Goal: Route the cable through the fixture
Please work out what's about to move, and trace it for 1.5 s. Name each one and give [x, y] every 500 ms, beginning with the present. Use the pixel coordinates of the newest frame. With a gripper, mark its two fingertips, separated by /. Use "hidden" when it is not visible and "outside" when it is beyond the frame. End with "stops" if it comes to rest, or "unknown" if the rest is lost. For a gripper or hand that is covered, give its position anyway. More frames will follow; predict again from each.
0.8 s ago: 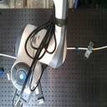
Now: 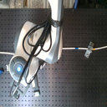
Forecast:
robot's right gripper: [37, 60]/[38, 59] [37, 54]/[38, 53] [37, 48]/[37, 48] [33, 45]/[34, 45]

